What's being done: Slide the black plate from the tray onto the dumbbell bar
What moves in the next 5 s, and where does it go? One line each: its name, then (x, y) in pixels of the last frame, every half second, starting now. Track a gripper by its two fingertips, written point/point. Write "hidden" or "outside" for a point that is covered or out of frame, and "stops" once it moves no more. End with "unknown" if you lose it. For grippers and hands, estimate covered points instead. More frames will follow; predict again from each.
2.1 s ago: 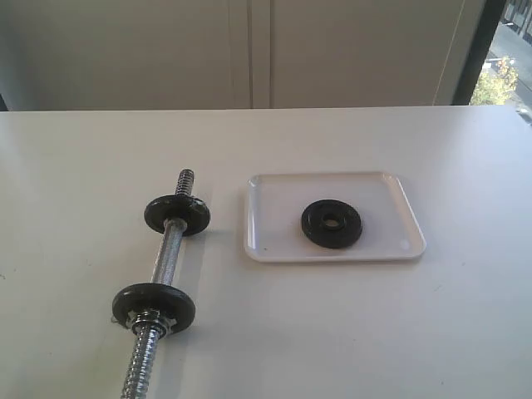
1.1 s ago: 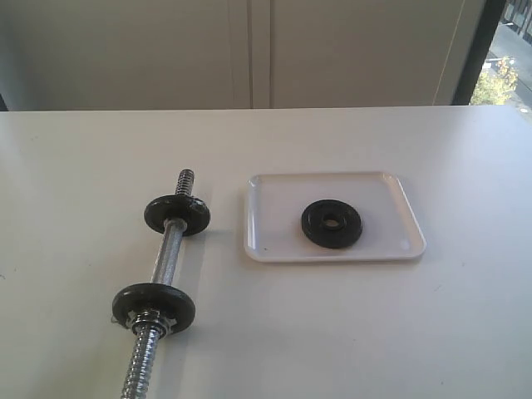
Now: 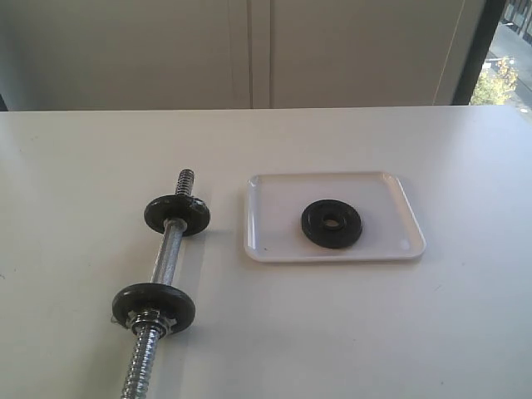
chrome dumbbell bar with plates: (164, 268) (164, 268) (164, 268) (164, 268) (164, 268) (160, 269) (151, 271) (140, 277) stops
robot's left gripper: outside outside (93, 226)/(96, 226) (137, 231)/(187, 226) (152, 245)/(200, 239) (158, 252)/(198, 248) (169, 248)/(193, 247) (157, 251)/(181, 253) (157, 251)/(181, 253) (157, 249)/(181, 252) (159, 247)/(182, 249)
robot's right gripper: outside outside outside outside outside outside outside outside (487, 186)/(487, 186) (342, 192)/(345, 191) (315, 216)/(357, 188)

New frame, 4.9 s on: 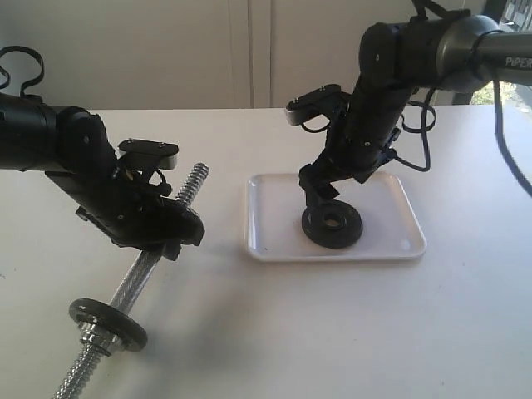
black weight plate: (332, 224) (332, 224) (332, 224) (334, 224) (336, 224) (341, 222) (311, 183) (274, 143) (247, 138) (244, 139) (251, 140)
chrome dumbbell bar with plates: (138, 276) (138, 275) (139, 274) (139, 274) (139, 274) (139, 273) (142, 273) (147, 271) (154, 268) stops
robot's left gripper: (158, 247)/(182, 250) (159, 247)/(182, 249) (159, 245)/(182, 248) (159, 245)/(183, 248) (160, 244)/(183, 247) (160, 244)/(183, 247) (162, 244)/(185, 248) (181, 239)/(201, 246) (186, 235)/(206, 242) stops
robot's right gripper: (313, 210)/(356, 184) (314, 225)/(355, 198) (310, 234)/(351, 208) (314, 239)/(354, 212) (316, 249)/(360, 217) (320, 245)/(369, 221) (271, 165)/(315, 170) (257, 137)/(287, 165) (231, 122)/(257, 158) (224, 125)/(251, 158) (236, 121)/(262, 155)

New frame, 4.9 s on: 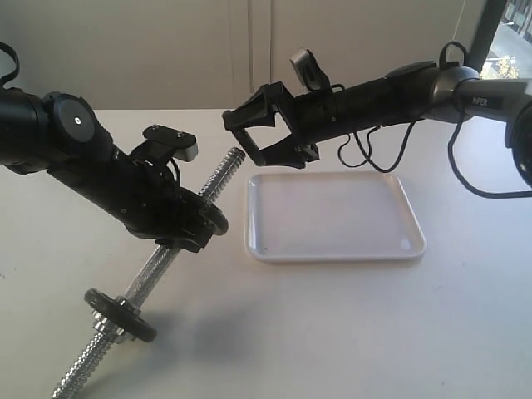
black weight plate: (245, 140) (272, 140) (257, 147) (243, 154) (236, 156) (231, 154) (235, 155) (237, 155) (238, 156) (238, 162) (235, 153)
robot's right gripper: (226, 125)/(253, 158) (251, 127)/(282, 157) (228, 138)/(261, 165) (216, 145)/(248, 175) (213, 144)/(245, 175) (206, 147)/(241, 175) (207, 148)/(245, 173) (204, 144)/(240, 177) (208, 149)/(246, 179) (208, 149)/(245, 183) (204, 136)/(241, 173)

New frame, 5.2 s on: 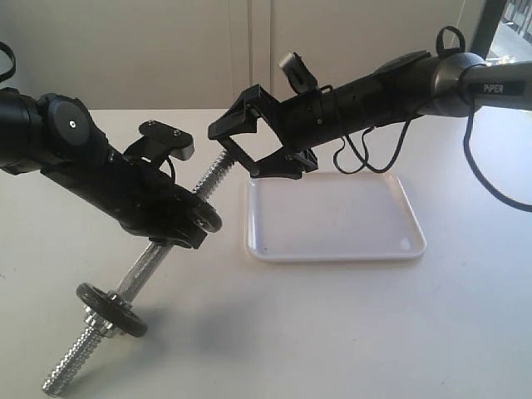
black weight plate: (234, 150) (230, 153) (226, 156) (216, 161) (196, 174) (191, 177) (194, 178) (199, 189) (201, 197) (203, 198) (208, 199)
chrome dumbbell bar with plates: (145, 265) (141, 266) (136, 267) (135, 264) (139, 254) (141, 252) (142, 252) (149, 251) (153, 253) (155, 252) (158, 249)
robot's left gripper: (180, 228)/(200, 237) (176, 232)/(196, 241) (173, 235)/(192, 245) (165, 234)/(184, 245) (171, 220)/(191, 229) (173, 216)/(193, 224) (173, 214)/(194, 222) (179, 217)/(200, 224) (183, 223)/(203, 228) (183, 225)/(203, 230) (173, 206)/(217, 218)
robot's right gripper: (205, 135)/(243, 172) (199, 143)/(240, 175) (202, 150)/(243, 181) (184, 149)/(228, 179) (153, 171)/(198, 206) (153, 170)/(199, 205) (159, 170)/(207, 207) (217, 128)/(252, 174) (232, 123)/(266, 168) (232, 123)/(266, 168) (232, 116)/(266, 162)

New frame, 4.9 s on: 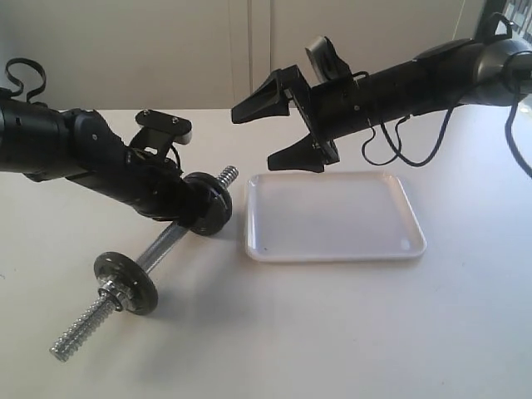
robot's left gripper: (173, 205)/(218, 216) (158, 180)/(200, 196) (36, 158)/(41, 158) (3, 176)/(7, 177) outside outside outside outside outside outside outside
robot's right gripper: (232, 120)/(266, 165) (230, 68)/(267, 115) (367, 27)/(367, 27) (424, 62)/(424, 62) stops

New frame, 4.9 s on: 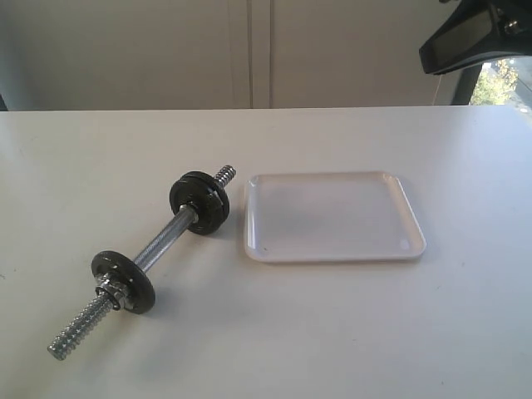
robot's right gripper: (424, 60)/(424, 60) (424, 60)/(424, 60) (440, 41)/(441, 41) outside outside outside outside outside outside outside outside

